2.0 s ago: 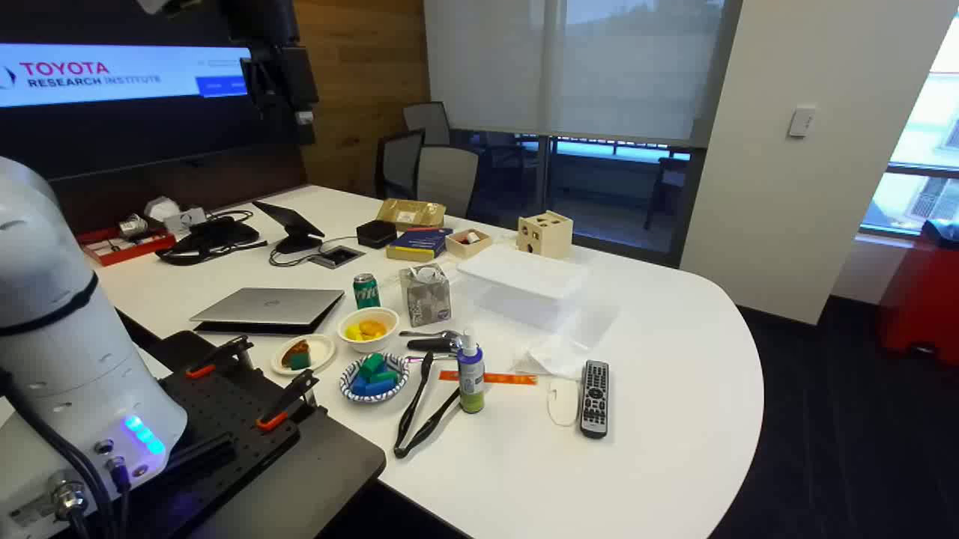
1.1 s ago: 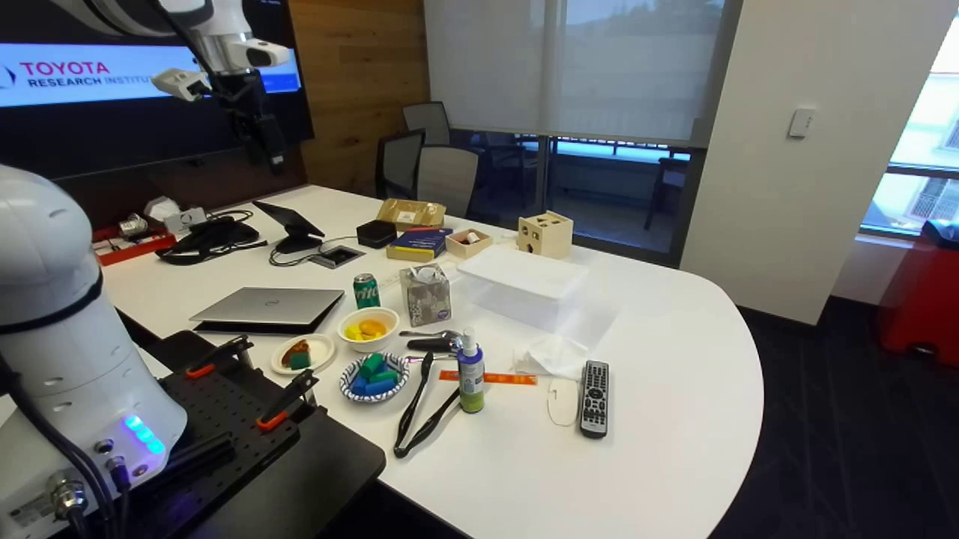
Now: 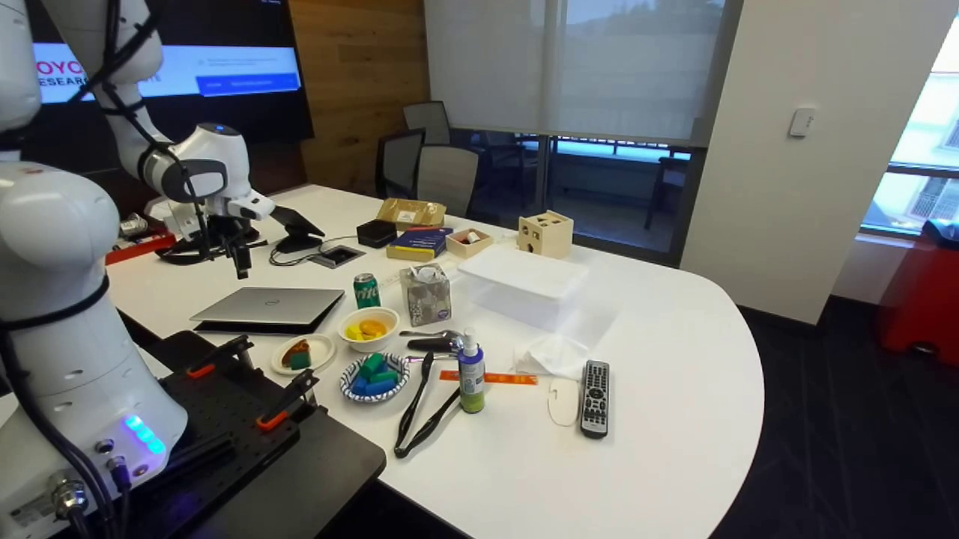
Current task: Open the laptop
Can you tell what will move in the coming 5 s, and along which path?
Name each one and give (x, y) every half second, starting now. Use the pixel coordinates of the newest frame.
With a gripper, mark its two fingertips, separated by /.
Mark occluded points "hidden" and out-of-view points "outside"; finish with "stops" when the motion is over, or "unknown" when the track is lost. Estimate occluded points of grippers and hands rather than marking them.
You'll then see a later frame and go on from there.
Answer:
gripper: (244, 276)/(232, 256) (258, 291)/(254, 267) (273, 297)/(273, 271) (282, 316)/(283, 290) (281, 330)/(282, 303) (283, 331)/(282, 305) (286, 330)/(286, 304) (287, 331)/(287, 305) (289, 329)/(289, 303) (298, 316)/(296, 290) (311, 298)/(306, 273)

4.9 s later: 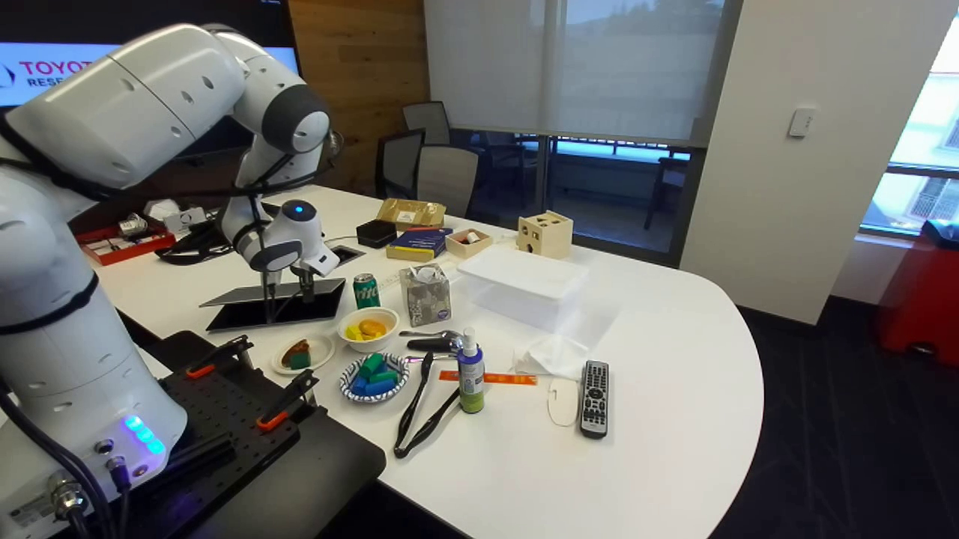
silver laptop: (276, 305) (279, 300) (280, 292) (280, 286) (280, 281) (280, 277) (280, 273) (281, 270) stops
gripper: (310, 300)/(306, 275) (314, 282)/(307, 257) (306, 264)/(296, 239) (300, 252)/(286, 228) (298, 245)/(280, 223) (293, 236)/(274, 215) (293, 228)/(272, 207) (293, 221)/(270, 203) (290, 215)/(267, 198) stops

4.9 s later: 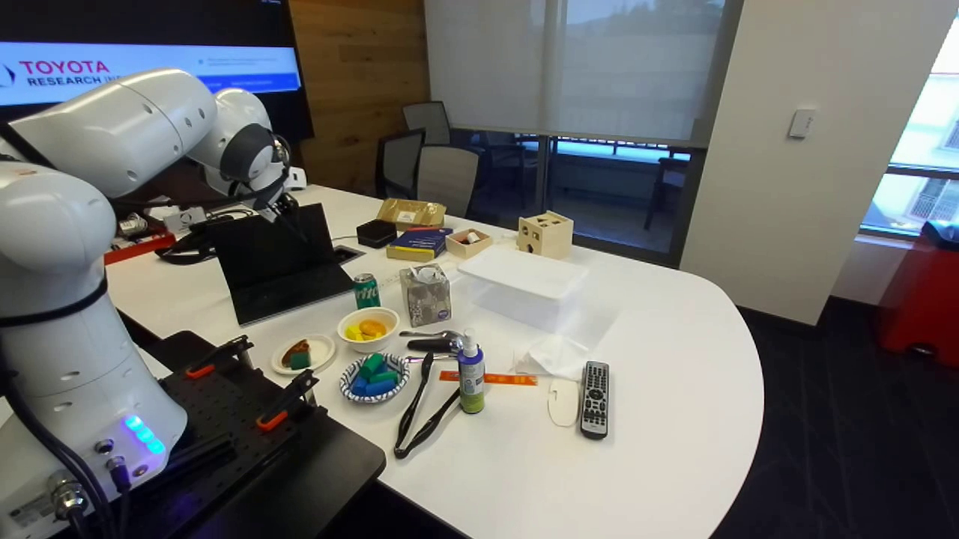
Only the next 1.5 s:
gripper: (287, 211)/(264, 195) (296, 208)/(273, 193) (315, 199)/(291, 187) (313, 207)/(288, 199)

